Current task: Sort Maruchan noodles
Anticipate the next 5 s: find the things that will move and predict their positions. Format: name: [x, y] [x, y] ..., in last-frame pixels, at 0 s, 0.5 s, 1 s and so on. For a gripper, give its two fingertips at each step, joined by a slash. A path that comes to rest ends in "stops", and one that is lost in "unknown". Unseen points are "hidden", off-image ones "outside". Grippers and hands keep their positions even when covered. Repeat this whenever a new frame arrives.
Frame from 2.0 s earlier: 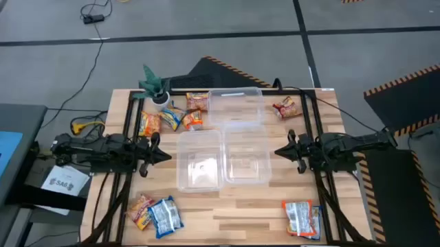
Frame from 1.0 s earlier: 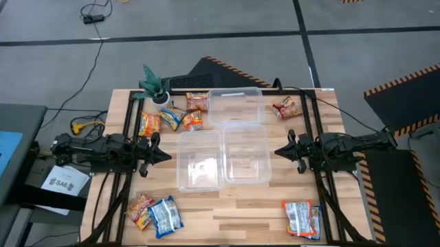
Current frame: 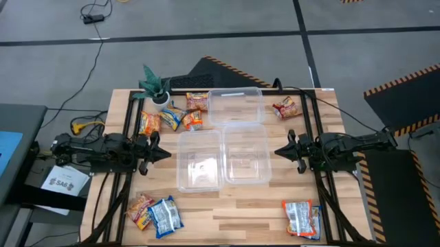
orange noodle packet: [149, 124] [149, 124] [149, 124] [149, 124] [149, 124] [149, 124] [149, 125] [150, 127] [155, 132] [159, 134] [159, 134]
robot's left gripper: [171, 155]/[171, 155] [157, 112]/[158, 113] [144, 125]/[154, 125] [147, 123]/[157, 123] [147, 123]/[157, 123] [147, 124]/[157, 123] [148, 123]/[158, 123] [154, 126]/[154, 126] [151, 118]/[151, 118] [153, 125]/[156, 127] [150, 125]/[164, 131]

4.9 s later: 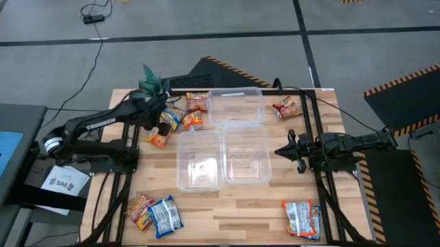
orange noodle packet: [159, 134] [159, 134] [157, 132] [181, 105] [217, 93] [233, 113] [233, 117] stops
robot's left gripper: [151, 125]/[164, 130] [152, 129]/[166, 134] [159, 130]/[160, 130] [165, 107]/[165, 107] [218, 95]/[219, 95] [231, 97]/[237, 103] [218, 85]/[222, 94] [191, 96]/[193, 104] [179, 99]/[178, 109] [179, 105]/[177, 115] [179, 103]/[178, 113]
robot's right gripper: [275, 153]/[275, 151] [275, 153]/[275, 151] [275, 153]/[275, 151] [275, 153]/[275, 151] [275, 153]/[275, 151] [275, 153]/[275, 151] [279, 143]/[278, 142] [283, 132]/[282, 131] [295, 199]/[303, 193] [298, 219]/[312, 216] [298, 222]/[307, 220]

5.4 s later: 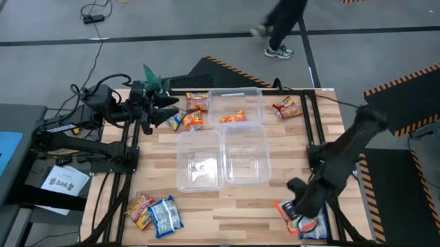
orange noodle packet with white back: [296, 215] [269, 166] [243, 117] [237, 110] stops
orange noodle packet: [192, 120] [192, 120] [192, 120] [192, 120] [192, 120] [193, 120] [189, 111] [203, 109] [219, 112] stops
robot's left gripper: [178, 99]/[178, 109] [178, 97]/[178, 107] [177, 94]/[178, 103] [180, 99]/[187, 104] [186, 116]/[195, 117] [191, 122]/[196, 123] [193, 111]/[193, 111] [216, 97]/[216, 97] [234, 98]/[238, 100] [214, 87]/[219, 93] [178, 91]/[176, 98]
robot's right gripper: [297, 213]/[297, 213] [253, 131]/[253, 131] [243, 98]/[245, 98] [249, 91]/[255, 90] [255, 99]/[261, 98] [251, 103]/[258, 101] [253, 102]/[259, 100] [251, 97]/[257, 96] [255, 91]/[260, 91] [283, 100]/[295, 100] [281, 107]/[291, 111]

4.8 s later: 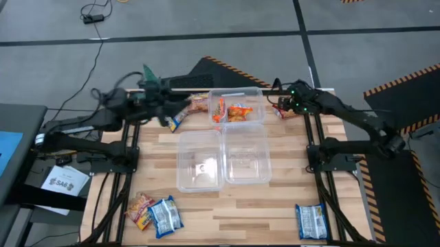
dark red noodle packet: [287, 108] [286, 109] [283, 98] [261, 132] [251, 152] [247, 164] [247, 168] stops
robot's left gripper: [190, 93]/[190, 100] [174, 90]/[172, 97] [162, 88]/[158, 96] [154, 86]/[150, 96] [162, 90]/[158, 99] [163, 92]/[160, 101] [163, 92]/[160, 101] [177, 92]/[178, 97] [193, 90]/[201, 93] [196, 88]/[203, 95] [195, 93]/[196, 101]
robot's right gripper: [284, 107]/[295, 109] [280, 111]/[291, 114] [286, 107]/[286, 107] [265, 129]/[265, 129] [257, 164]/[257, 164] [254, 165]/[254, 164] [253, 159]/[254, 156] [250, 149]/[256, 139] [255, 124]/[263, 115] stops

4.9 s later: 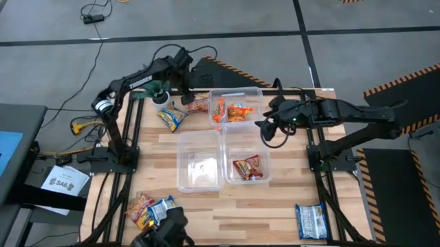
red and yellow noodle packet: [197, 103] [198, 103] [198, 102] [197, 88] [206, 88] [234, 127] [252, 155] [244, 159] stops
robot's left gripper: [195, 90]/[196, 98] [195, 96]/[195, 104] [195, 102]/[195, 107] [194, 94]/[194, 94] [191, 76]/[191, 76] [237, 143]/[237, 143] [245, 152]/[245, 154] [229, 140]/[231, 153] [187, 159]/[186, 172] [147, 196]/[141, 209] [141, 207]/[135, 220]
robot's right gripper: [256, 123]/[264, 115] [251, 125]/[260, 118] [250, 126]/[260, 120] [250, 126]/[259, 119] [254, 121]/[263, 113] [270, 109]/[278, 101] [272, 107]/[279, 99] [266, 106]/[273, 99] [266, 108]/[273, 101] stops

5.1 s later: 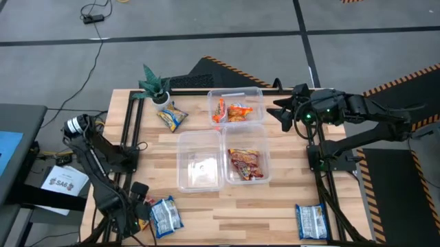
red and yellow noodle packet: [142, 211] [142, 214] [143, 211] [153, 189] [162, 166] [210, 160] [242, 150] [245, 147] [240, 146] stops
robot's left gripper: [141, 205]/[135, 218] [145, 198]/[138, 210] [143, 203]/[142, 205] [136, 200]/[136, 200] [148, 175]/[148, 175] [210, 158]/[210, 158] [241, 146]/[241, 147] [240, 135]/[242, 143] [205, 136]/[206, 148] [171, 204]/[169, 218] [167, 213]/[164, 225]

